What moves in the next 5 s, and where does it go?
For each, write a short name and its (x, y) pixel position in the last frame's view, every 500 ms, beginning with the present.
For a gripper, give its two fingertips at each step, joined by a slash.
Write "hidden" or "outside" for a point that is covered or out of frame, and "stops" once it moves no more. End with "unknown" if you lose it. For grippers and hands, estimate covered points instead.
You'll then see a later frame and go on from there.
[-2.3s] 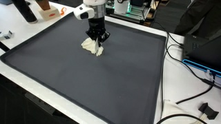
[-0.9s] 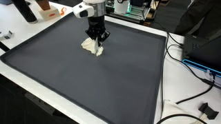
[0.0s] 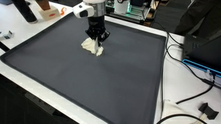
white dough scraper: (97, 45) (96, 44) (94, 43) (91, 37) (89, 31) (88, 26) (87, 25) (86, 27) (87, 28) (88, 29) (89, 30)
gripper: (99, 46)/(99, 46) (99, 46)/(99, 46) (98, 45)/(98, 45) (91, 39)/(92, 40) (89, 33)/(90, 34) (88, 28)/(88, 29) (86, 27)/(86, 28) (86, 29)/(86, 29) (87, 30)/(87, 30) (89, 29)/(89, 30) (89, 30)/(89, 30)

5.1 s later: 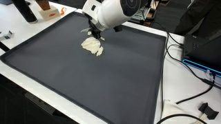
white dough scraper: (89, 30) (87, 30) (87, 34) (88, 34) (90, 34) (94, 34) (99, 33) (102, 33) (101, 31) (100, 30) (97, 29)
gripper: (89, 30)/(89, 30) (86, 30)/(86, 31) (86, 34)/(87, 35) (88, 35)/(88, 36) (89, 35)/(90, 36) (95, 36)/(96, 36) (101, 36)/(102, 36) (104, 35)/(104, 35) (103, 34)/(103, 34) (102, 32)/(102, 32) (99, 32)/(99, 32)

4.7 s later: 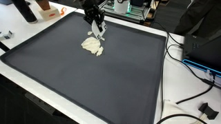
white dough scraper: (99, 29) (96, 29) (94, 30) (91, 29) (89, 29) (88, 30) (89, 29) (93, 26) (93, 20) (94, 13) (95, 7)
gripper: (101, 32)/(101, 32) (98, 32)/(98, 32) (97, 33)/(97, 33) (94, 33)/(94, 33) (92, 33)/(92, 32) (90, 33)/(90, 33) (90, 33)/(91, 33) (94, 29)/(95, 30) (93, 23)/(94, 23) (94, 16)/(95, 16) (95, 9)/(95, 9)

